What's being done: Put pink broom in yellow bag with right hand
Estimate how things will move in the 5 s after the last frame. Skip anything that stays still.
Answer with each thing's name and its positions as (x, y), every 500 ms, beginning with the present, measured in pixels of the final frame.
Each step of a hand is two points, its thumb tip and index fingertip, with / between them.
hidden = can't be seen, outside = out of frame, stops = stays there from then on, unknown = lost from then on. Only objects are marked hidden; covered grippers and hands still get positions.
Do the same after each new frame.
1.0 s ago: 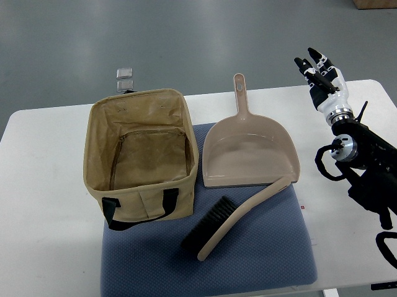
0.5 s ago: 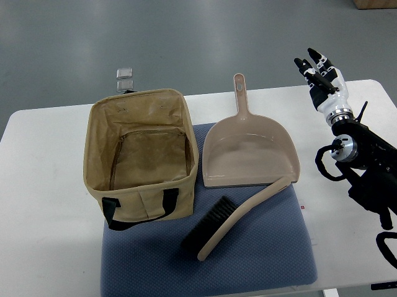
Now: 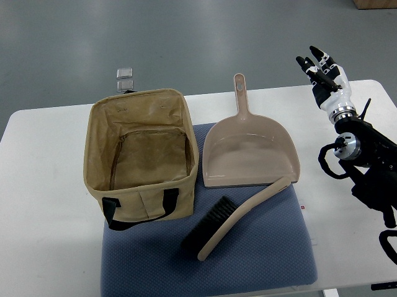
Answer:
white and black robot hand: (303, 67)/(311, 48) (301, 64)/(308, 43) (275, 84)/(274, 50) (262, 113)/(253, 75) (269, 156)/(252, 129) (276, 198)/(252, 183) (274, 205)/(251, 194) (270, 203)/(249, 193) (266, 202)/(248, 193) (262, 197)/(248, 192) (261, 195)/(247, 191)

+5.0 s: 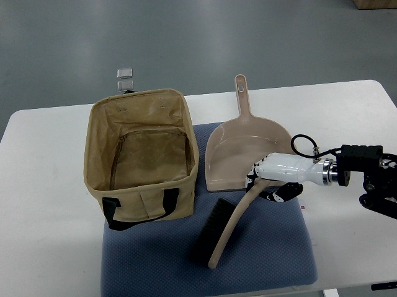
pink hand broom with black bristles: (228, 221) (230, 216) (228, 200) (244, 163) (220, 118) (195, 72) (144, 120) (140, 142) (153, 155) stops
white and black robot hand: (261, 195)/(247, 191) (260, 189)/(247, 185) (259, 175)/(246, 171) (283, 147)/(272, 139) (261, 102)/(249, 93) (239, 57)/(227, 48) (186, 98)/(173, 90) (190, 108)/(170, 88) (236, 63)/(231, 32) (279, 47)/(288, 24) (289, 55)/(299, 34)

